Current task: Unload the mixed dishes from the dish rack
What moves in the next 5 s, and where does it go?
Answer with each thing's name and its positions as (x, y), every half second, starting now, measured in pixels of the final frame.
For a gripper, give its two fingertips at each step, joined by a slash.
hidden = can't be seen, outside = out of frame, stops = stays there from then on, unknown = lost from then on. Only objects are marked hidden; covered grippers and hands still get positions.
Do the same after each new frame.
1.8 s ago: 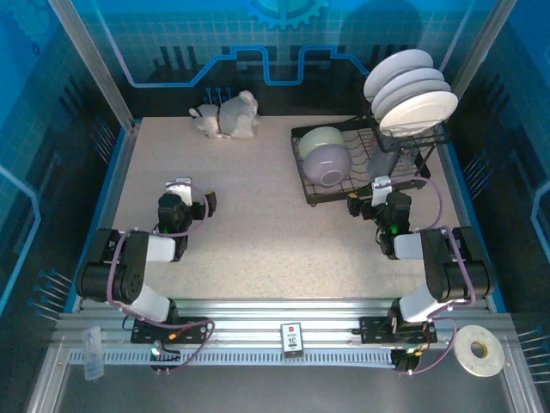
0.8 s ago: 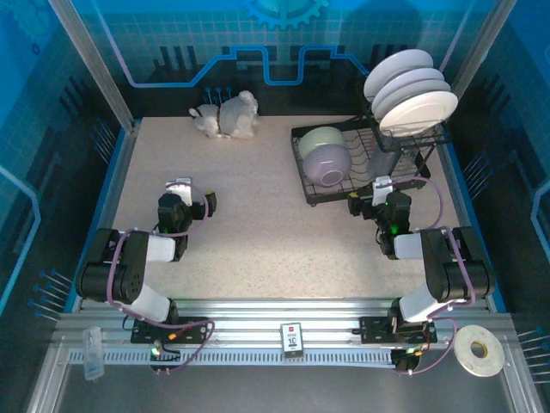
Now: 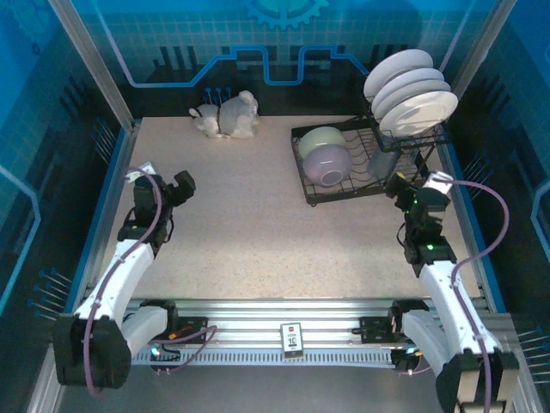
robot's left gripper: (156, 191)/(183, 176) (165, 208)/(187, 188) (201, 217)/(223, 204) (203, 217)/(226, 205) (201, 218)/(225, 207) (201, 217)/(225, 207) (197, 217)/(222, 207) (195, 217)/(220, 207) (193, 215)/(219, 206) (192, 210)/(219, 200) (197, 203)/(223, 193)
robot's right gripper: (401, 176)/(431, 191) (411, 201)/(430, 229) (383, 205)/(403, 232) (353, 192)/(365, 213) (345, 192)/(353, 209) (344, 191)/(352, 207) (338, 183)/(346, 197) (337, 187)/(343, 198) (337, 194)/(340, 199) (339, 198)/(340, 199) (340, 204)/(341, 205)

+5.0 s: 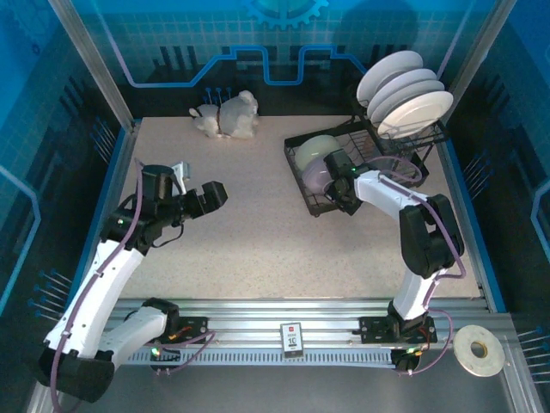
black wire dish rack with dishes: (363, 154) (325, 166) (291, 177) (282, 182) (284, 184) (296, 186) (301, 186) (306, 186) (298, 188) (287, 189) (286, 189)
white plate with orange sunburst: (389, 79) (333, 90) (284, 100) (271, 108) (272, 113) (281, 115) (284, 117) (287, 118) (276, 122) (264, 125) (263, 126)
white plate with green rim: (401, 95) (351, 102) (307, 110) (296, 115) (298, 119) (308, 118) (311, 118) (314, 119) (303, 122) (292, 125) (290, 126)
robot's left gripper: (197, 203)/(223, 193) (198, 203)/(227, 195) (204, 200)/(229, 198) (208, 205)/(229, 204) (222, 212)/(232, 211) (246, 219)/(246, 219) (264, 223)/(265, 223) (264, 223)/(264, 223) (247, 231)/(248, 231) (220, 240)/(236, 235) (190, 196)/(222, 191)
robot's right gripper: (340, 204)/(341, 205) (322, 219)/(324, 219) (308, 232)/(309, 232) (311, 236)/(312, 236) (320, 237)/(321, 237) (339, 231)/(340, 231) (357, 224)/(365, 227) (358, 224)/(372, 229) (342, 218)/(360, 224) (332, 209)/(354, 216) (347, 187)/(377, 196)

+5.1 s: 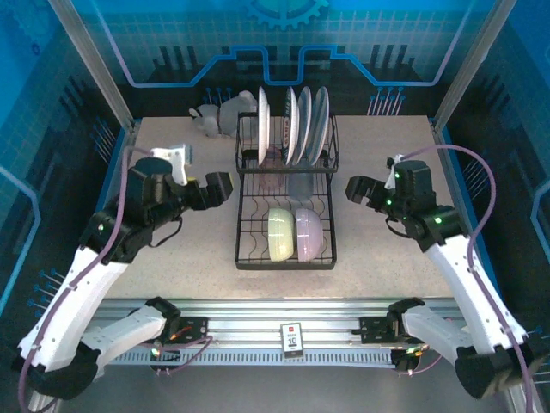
white plate with orange sunburst: (263, 126) (263, 126) (260, 126) (260, 123) (267, 117) (274, 111) (293, 120) (300, 125) (301, 126) (298, 132) (391, 101)
robot's left gripper: (197, 181)/(228, 178) (245, 134)/(266, 135) (258, 125)/(263, 124) (258, 124)/(260, 124) (233, 109)/(235, 109) (260, 130)/(262, 132) (288, 153)/(289, 155) (293, 157)/(293, 158) (292, 157)/(292, 159) (293, 144)/(296, 174) (267, 126)/(299, 169)
robot's right gripper: (352, 185)/(382, 194) (355, 162)/(382, 168) (354, 158)/(381, 164) (353, 154)/(380, 161) (354, 143)/(381, 149) (359, 109)/(380, 125) (337, 113)/(354, 131) (330, 122)/(343, 131) (334, 126)/(339, 129) (338, 130)/(339, 131) (424, 119)/(425, 120)

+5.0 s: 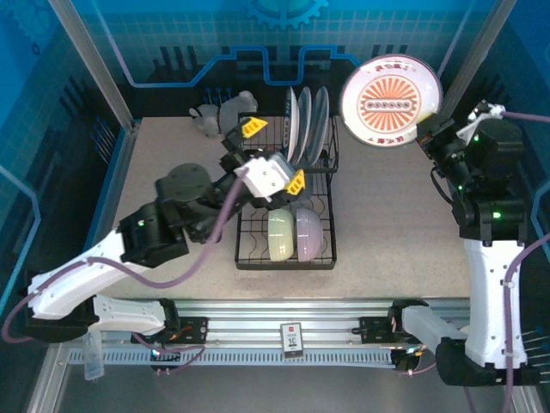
white plate with orange sunburst: (391, 101) (394, 138) (393, 159) (388, 152) stops
robot's left gripper: (268, 126)/(300, 169) (248, 142)/(282, 166) (257, 157)/(289, 172) (252, 163)/(284, 174) (252, 163)/(284, 170) (252, 165)/(283, 171) (257, 171)/(285, 176) (248, 170)/(277, 169) (256, 139)/(290, 141) (272, 129)/(294, 128) (283, 129)/(296, 128)
robot's right gripper: (423, 118)/(424, 120) (428, 161)/(429, 163) (410, 175)/(411, 177) (405, 162)/(406, 163) (405, 159)/(405, 160) (407, 160)/(408, 162) (403, 160)/(406, 172) (404, 152)/(410, 174) (389, 150)/(403, 173) (384, 169)/(404, 181) (379, 175)/(397, 186)

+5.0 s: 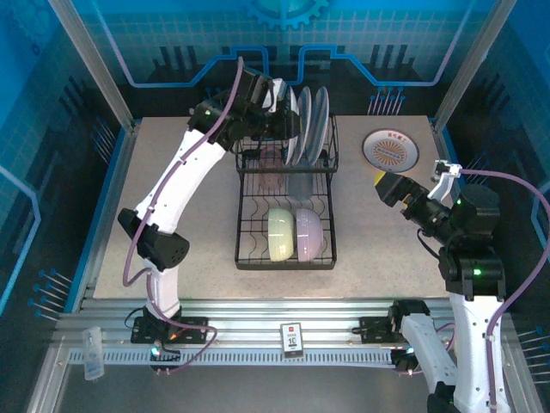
white plate with green rim: (290, 126) (285, 121) (284, 121) (272, 110) (262, 91) (281, 132) (278, 134) (276, 137) (274, 138) (270, 141) (302, 127)
robot's left gripper: (284, 129)/(296, 128) (290, 124)/(291, 124) (287, 124)/(289, 124) (275, 113)/(277, 113) (263, 114)/(265, 114) (274, 164)/(274, 166) (270, 165)/(271, 167) (269, 168)/(269, 169) (266, 169)/(266, 171) (264, 168)/(265, 176) (250, 144)/(272, 178)
robot's right gripper: (379, 175)/(397, 186) (378, 175)/(395, 186) (379, 170)/(395, 181) (379, 166)/(393, 179) (381, 147)/(396, 161) (367, 109)/(381, 127) (311, 120)/(331, 130) (305, 135)/(320, 139) (307, 140)/(315, 142) (308, 143)/(309, 144) (340, 131)/(341, 132)

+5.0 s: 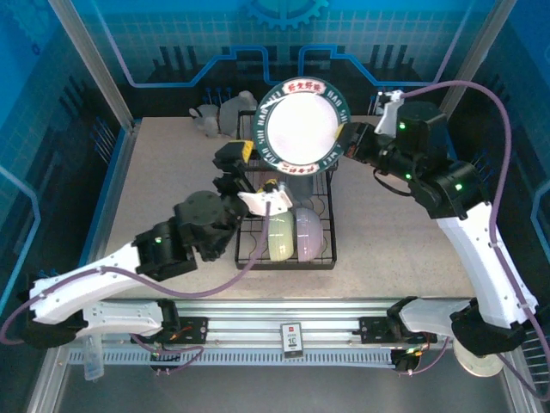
white plate with green rim: (302, 127) (379, 93) (393, 102) (387, 127) (389, 140) (394, 139) (390, 147) (388, 147) stops
robot's left gripper: (251, 144)/(272, 179) (190, 130)/(234, 159) (226, 141)/(258, 157) (246, 144)/(273, 143) (250, 141)/(276, 138) (250, 138)/(276, 130) (254, 140)/(280, 131) (254, 141)/(280, 130) (253, 142)/(279, 132) (258, 147)/(283, 140) (270, 161)/(291, 159)
robot's right gripper: (339, 131)/(340, 132) (408, 113)/(409, 114) (416, 124)/(416, 125) (407, 145)/(407, 146) (405, 155)/(405, 156) (409, 152)/(409, 153) (405, 161)/(405, 162) (402, 160)/(403, 163) (401, 152)/(403, 163) (399, 150)/(404, 167) (397, 153)/(403, 171)

